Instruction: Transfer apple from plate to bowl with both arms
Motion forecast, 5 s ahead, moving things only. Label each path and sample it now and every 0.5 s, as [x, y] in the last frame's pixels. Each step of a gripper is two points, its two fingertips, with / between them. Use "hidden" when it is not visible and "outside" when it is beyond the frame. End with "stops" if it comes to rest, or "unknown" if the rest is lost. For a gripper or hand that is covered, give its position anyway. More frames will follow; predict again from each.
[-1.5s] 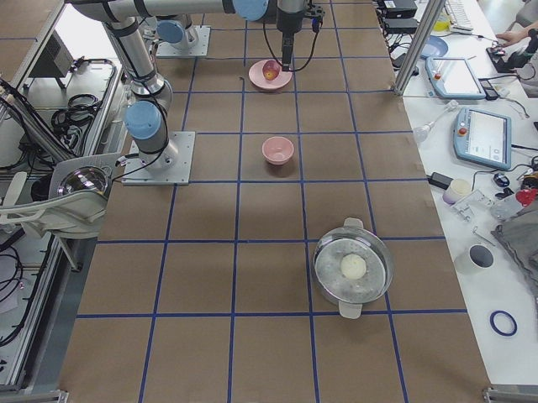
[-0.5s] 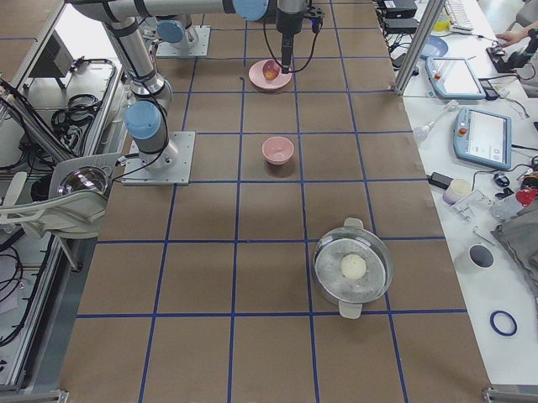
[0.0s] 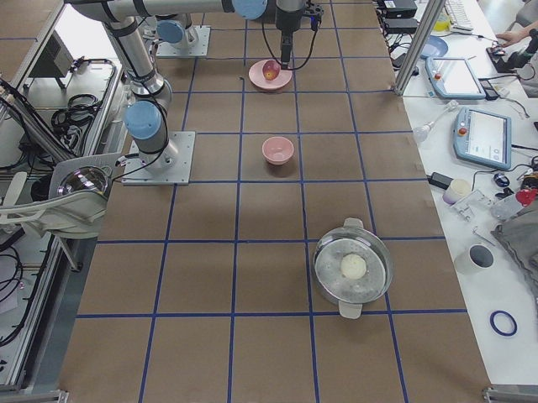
red apple: [271, 71] [271, 71] [271, 71] [271, 71] hidden [271, 71] [275, 65] [282, 56] [289, 45] [294, 36] [295, 33]
pink bowl: [277, 150] [277, 150] [277, 150] [277, 150] [277, 150] [277, 150] [277, 150] [277, 150] [281, 137] [282, 115] [278, 98]
left gripper: [285, 68]/[285, 65] [285, 70]/[285, 67] [286, 72]/[286, 69] [285, 85]/[286, 81] [283, 125]/[286, 120] [282, 154]/[285, 149] [281, 165]/[284, 160] [280, 165]/[282, 161] [284, 153]/[286, 149] [285, 132]/[287, 129] [282, 115]/[283, 112]
right gripper: outside outside outside outside [273, 55]/[273, 49] [273, 66]/[273, 59] [276, 69]/[276, 63] [284, 61]/[283, 54] [293, 50]/[291, 43] [298, 41]/[296, 34] [300, 38]/[298, 31]

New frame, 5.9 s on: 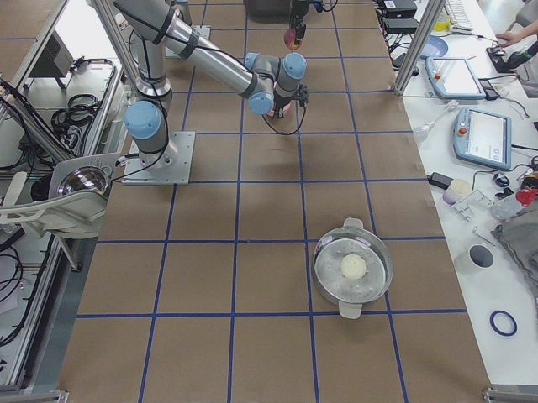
red apple: [293, 39] hidden hidden hidden [276, 102] stops
left gripper: [277, 118]/[279, 114] [288, 125]/[289, 120] [298, 131]/[299, 127] [298, 130]/[299, 126] [298, 129]/[299, 125] [300, 128]/[301, 124] [298, 111]/[298, 107] [295, 92]/[295, 88] [293, 77]/[293, 74] [292, 74]/[292, 70] [291, 71]/[291, 68]
right gripper: [298, 44]/[296, 37] [289, 59]/[289, 52] [281, 74]/[281, 67] [279, 93]/[278, 86] [279, 97]/[279, 90] [281, 80]/[281, 74] outside outside outside outside outside

